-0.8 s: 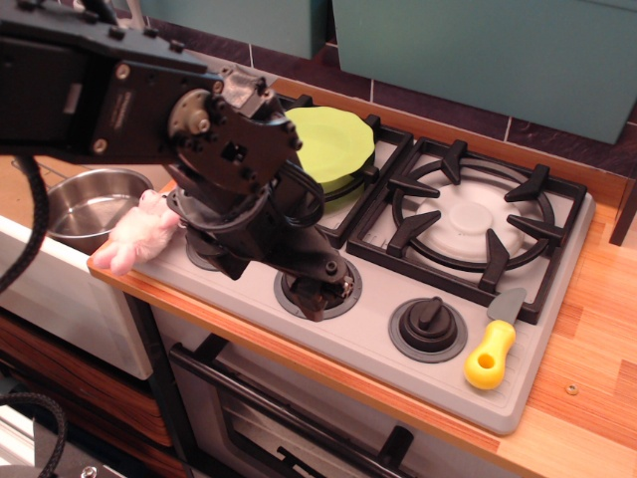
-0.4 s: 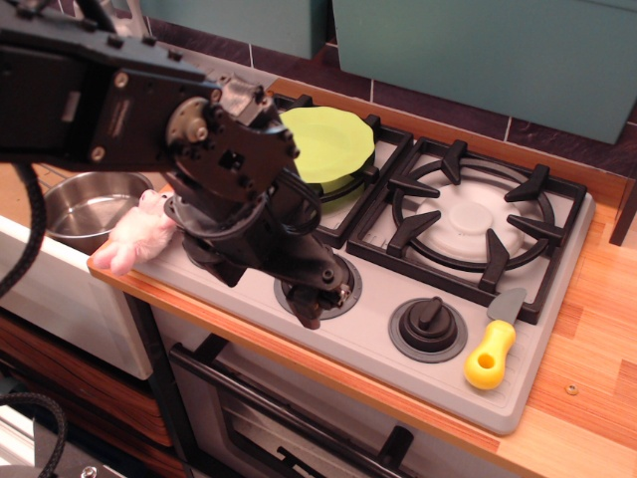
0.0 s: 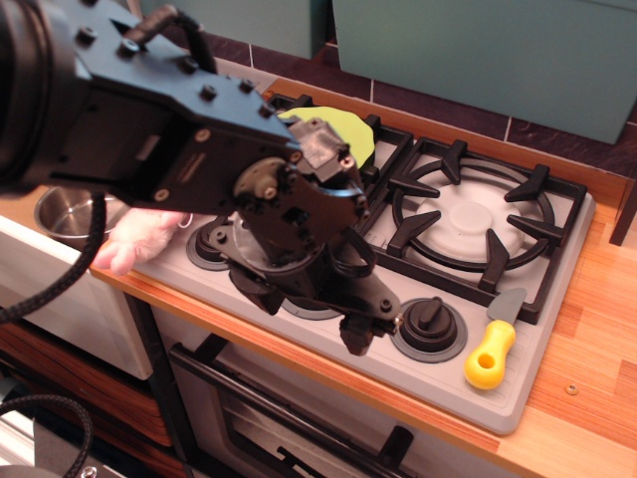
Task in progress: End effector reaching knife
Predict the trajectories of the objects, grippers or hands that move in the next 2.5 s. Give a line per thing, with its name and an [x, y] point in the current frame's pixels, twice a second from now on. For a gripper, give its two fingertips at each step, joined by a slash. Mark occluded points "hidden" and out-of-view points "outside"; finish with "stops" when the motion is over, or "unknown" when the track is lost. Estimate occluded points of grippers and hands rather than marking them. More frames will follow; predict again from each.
black robot gripper: [273, 314]/[358, 355] [331, 317]/[425, 351] [375, 322]/[473, 350] [398, 327]/[493, 354] [421, 332]/[512, 358] [440, 337]/[527, 361]

